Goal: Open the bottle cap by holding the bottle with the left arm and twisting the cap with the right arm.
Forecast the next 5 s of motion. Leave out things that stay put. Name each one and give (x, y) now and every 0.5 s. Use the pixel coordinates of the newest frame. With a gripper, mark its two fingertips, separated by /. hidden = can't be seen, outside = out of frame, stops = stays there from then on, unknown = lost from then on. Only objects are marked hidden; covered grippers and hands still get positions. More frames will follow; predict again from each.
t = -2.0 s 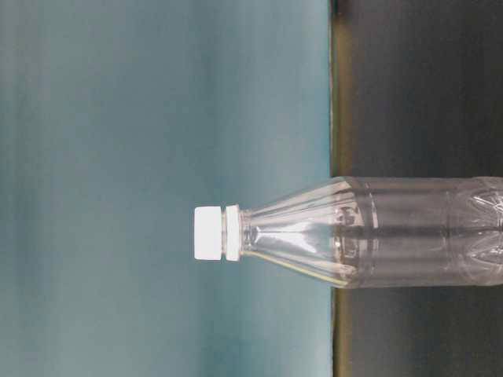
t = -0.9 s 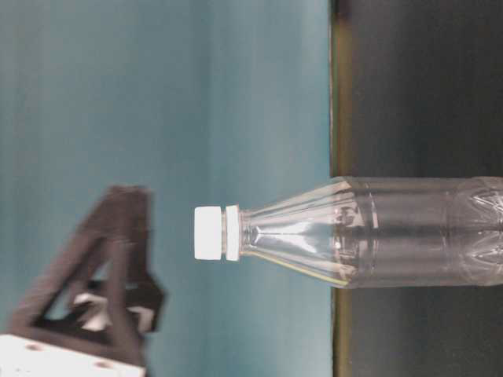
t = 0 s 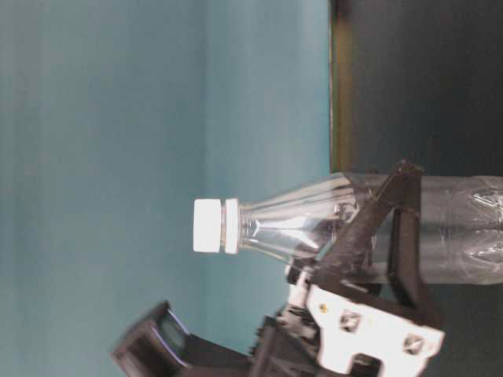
clear plastic bottle with white cap: (369, 229) (369, 235) (369, 235) (369, 234) (369, 235) (369, 235) (369, 236) (369, 236) (368, 235) (369, 240) (369, 240)
left gripper: outside outside outside (60, 171)/(121, 125) (117, 241)/(161, 176) (189, 267)/(211, 198) (212, 261)/(220, 211) (215, 248)/(215, 226) (213, 226)/(212, 246) (215, 236)/(214, 256) (217, 233)/(212, 258)
right gripper: (410, 165)/(374, 173) (501, 191)/(452, 198) (501, 192)/(459, 201) (501, 190)/(460, 200) (501, 191)/(460, 201) (501, 191)/(461, 202) (501, 194)/(463, 203) (501, 194)/(462, 203) (501, 192)/(458, 202) (501, 196)/(461, 205) (501, 199)/(464, 207)

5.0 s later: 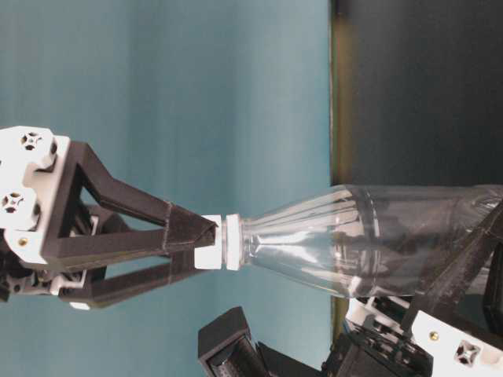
left gripper: (217, 232)/(212, 258) (153, 255)/(163, 230) (89, 277)/(113, 201) (138, 270)/(155, 204) (187, 263)/(197, 207) (226, 254)/(230, 212) (227, 242)/(226, 223) (228, 230)/(223, 234) (228, 222)/(220, 245) stops

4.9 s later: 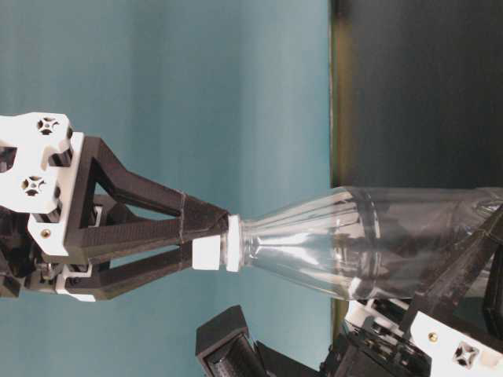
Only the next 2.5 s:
clear plastic bottle with white cap: (369, 243) (369, 243) (369, 243) (369, 250) (347, 250) (343, 243)
left gripper: (229, 220)/(220, 244) (233, 219)/(220, 249) (109, 120)/(120, 148) (120, 96)/(100, 76) (72, 6)/(61, 11) outside
right gripper: (501, 201)/(464, 210) (501, 200)/(464, 209) (501, 200)/(463, 209) (501, 210)/(465, 217) (491, 247)/(443, 243) (474, 242)/(428, 242)

